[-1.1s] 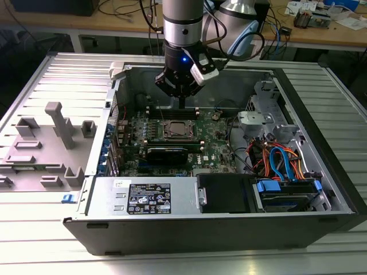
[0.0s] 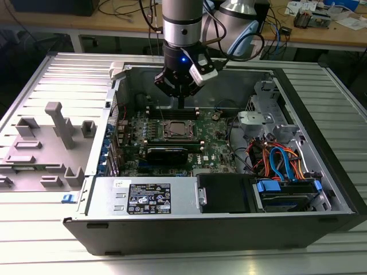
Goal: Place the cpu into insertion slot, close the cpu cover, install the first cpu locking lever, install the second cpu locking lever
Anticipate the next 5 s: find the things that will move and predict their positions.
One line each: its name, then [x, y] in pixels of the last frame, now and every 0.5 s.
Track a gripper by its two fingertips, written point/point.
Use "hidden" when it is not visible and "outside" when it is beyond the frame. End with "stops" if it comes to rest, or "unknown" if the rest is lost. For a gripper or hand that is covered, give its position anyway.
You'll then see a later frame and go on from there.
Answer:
gripper: [181, 107]/[180, 107] [179, 107]/[178, 107] [175, 107]/[175, 107] [174, 107]/[174, 107] [174, 107]/[174, 107] [174, 107]/[174, 107] [174, 107]/[174, 107] [170, 107]/[170, 107] [161, 107]/[161, 107] [154, 108]/[154, 108] [154, 108]/[154, 108]

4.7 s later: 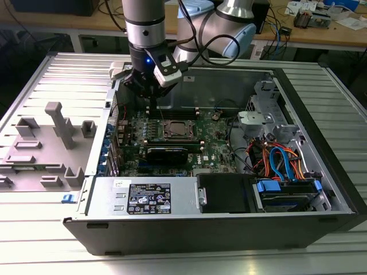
metal cpu locking lever: [161, 112] [161, 112] [161, 112] [161, 112] [162, 112] [163, 111] [164, 111] [165, 112] [168, 112] [170, 113] [172, 114]
gripper: [154, 108]/[154, 108] [154, 107]/[154, 108] [154, 106]/[154, 106] [154, 105]/[154, 105] [155, 105]/[155, 105] [157, 105]/[157, 105] [160, 105]/[159, 105] [162, 105]/[162, 105] [168, 105]/[168, 105] stops

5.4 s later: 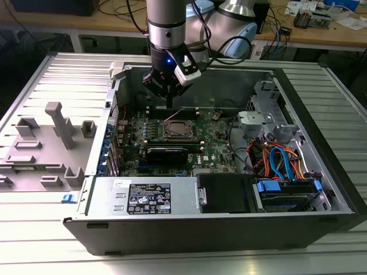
gripper: [170, 106]/[169, 106] [170, 106]/[169, 106] [170, 106]/[169, 106] [172, 111]/[171, 111] [172, 111]/[172, 111] [173, 111]/[173, 111] [173, 112]/[173, 112] [175, 113]/[175, 113] stops

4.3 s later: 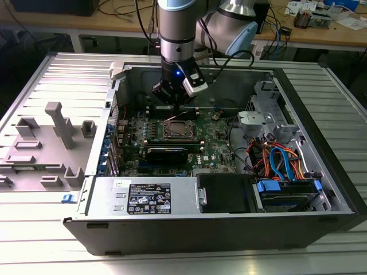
gripper: [176, 114]/[176, 114] [176, 114]/[175, 114] [175, 114]/[175, 114] [177, 114]/[176, 114] [179, 115]/[179, 115] [182, 116]/[181, 116] stops

